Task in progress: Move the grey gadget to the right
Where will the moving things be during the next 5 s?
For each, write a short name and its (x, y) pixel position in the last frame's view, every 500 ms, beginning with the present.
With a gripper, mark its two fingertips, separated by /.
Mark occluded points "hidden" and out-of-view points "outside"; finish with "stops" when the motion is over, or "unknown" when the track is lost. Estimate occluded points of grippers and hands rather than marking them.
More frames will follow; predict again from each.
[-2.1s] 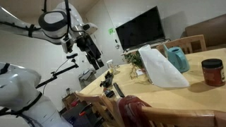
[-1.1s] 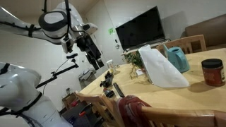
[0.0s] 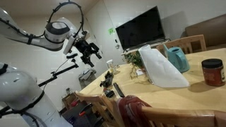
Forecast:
gripper: (101, 58)/(94, 66) (102, 57)/(95, 65) (102, 57)/(94, 65) (100, 59)/(92, 67) (99, 67)/(92, 74) (99, 68)/(92, 75) (97, 72)/(91, 78) (102, 74)/(96, 80) (105, 77)/(99, 83) (105, 78)/(98, 84) (108, 83)/(100, 88)

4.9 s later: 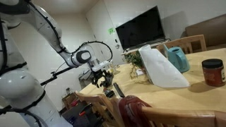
gripper: (107, 81)/(99, 87) (110, 84)/(102, 89) (112, 85)/(104, 90) (112, 86)/(105, 91) (112, 86)/(105, 91) (112, 86)/(105, 91) (112, 86)/(105, 91) (112, 86)/(104, 92) (111, 88)/(103, 93) (112, 90)/(104, 95) (113, 90)/(106, 95)

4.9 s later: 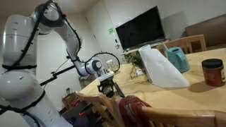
grey gadget: (109, 93) (108, 92) (107, 90) (106, 89) (105, 90) (105, 89) (105, 88) (105, 87) (106, 86) (106, 87) (107, 87)
gripper: (113, 90)/(105, 95) (113, 90)/(107, 94) (112, 89)/(106, 92) (109, 88)/(104, 92) (108, 89)/(103, 93) (108, 88)/(103, 92) (108, 87)/(103, 91) (108, 86)/(103, 90) (109, 86)/(104, 89) (109, 86)/(104, 89) (111, 86)/(105, 90)

